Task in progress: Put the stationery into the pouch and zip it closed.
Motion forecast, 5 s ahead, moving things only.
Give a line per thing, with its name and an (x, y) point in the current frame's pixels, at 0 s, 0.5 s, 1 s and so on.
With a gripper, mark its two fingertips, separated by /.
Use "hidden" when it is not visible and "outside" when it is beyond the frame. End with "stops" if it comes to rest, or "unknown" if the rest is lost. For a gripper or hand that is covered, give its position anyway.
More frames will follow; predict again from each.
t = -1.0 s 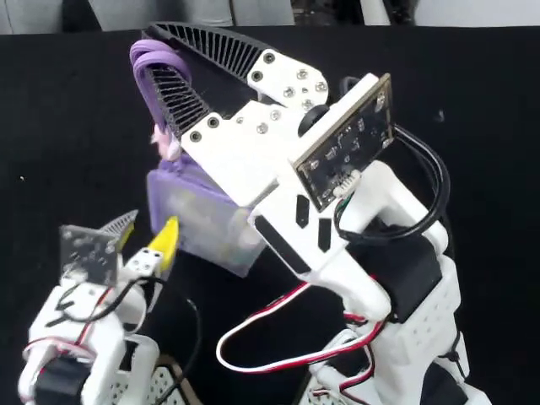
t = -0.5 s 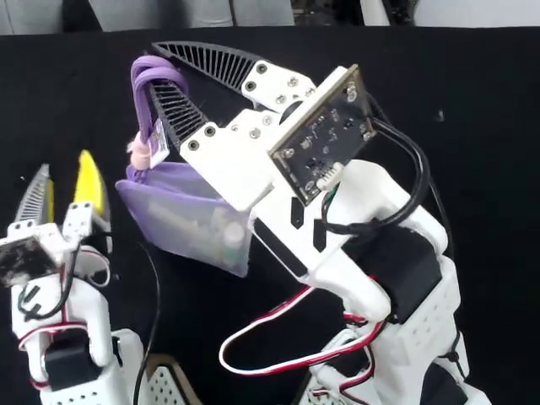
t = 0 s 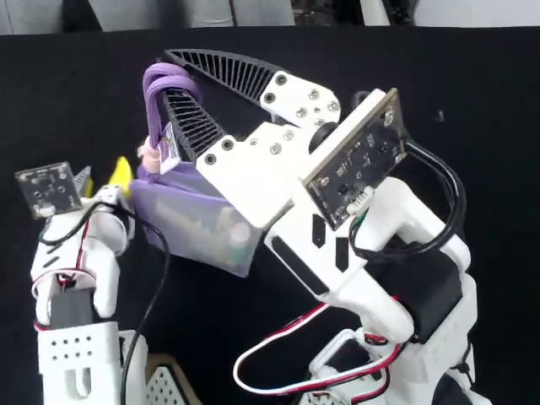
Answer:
purple mesh zipper pouch: (202, 215) (219, 242) (221, 257) (207, 248) (203, 239) (214, 237) (196, 229) (173, 224) (162, 238) stops
left gripper: (90, 166)/(122, 157) (127, 201)/(165, 201) (131, 218)/(173, 223) (112, 226)/(159, 238) (122, 250)/(166, 274) (169, 256)/(196, 287) (169, 247)/(187, 270) (156, 240)/(169, 255) (143, 259)/(154, 273) (140, 265)/(150, 285) (140, 264)/(152, 282)
right gripper: (157, 61)/(165, 51) (158, 59)/(166, 51) (165, 57)/(173, 50) (186, 52)/(194, 45) (208, 48)/(216, 41) (222, 52)/(230, 45) (235, 49)/(244, 42) (256, 35)/(265, 30) (304, 0)/(313, 0) (338, 0)/(347, 0) (347, 0)/(357, 0)

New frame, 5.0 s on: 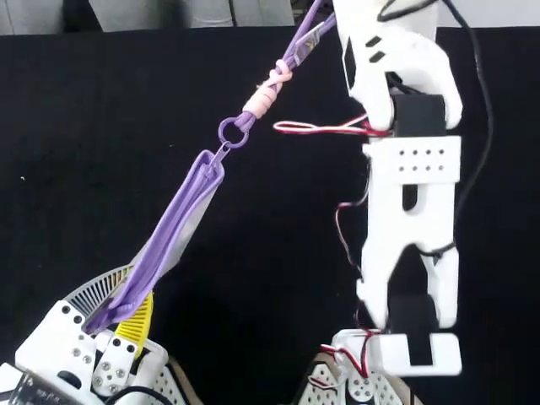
purple mesh zipper pouch: (164, 238) (206, 230) (248, 221) (279, 214) (267, 211) (262, 204) stops
left gripper: (140, 264)/(152, 282) (142, 255)/(154, 266) (145, 245)/(156, 250) (147, 238)/(158, 238) (147, 238)/(158, 238) (132, 236)/(143, 236) (85, 233)/(94, 233) (90, 239)/(97, 238) (111, 247)/(119, 248) (115, 263)/(121, 263) (113, 263)/(120, 263)
right gripper: (347, 0)/(357, 0) (300, 24)/(315, 14) (253, 48)/(274, 27) (216, 74)/(250, 33) (222, 107)/(292, 19) (244, 138)/(313, 39) (290, 159)/(347, 98) (316, 186)/(344, 170) (337, 212)/(349, 206) (346, 240)/(354, 239) (346, 250)/(354, 248)

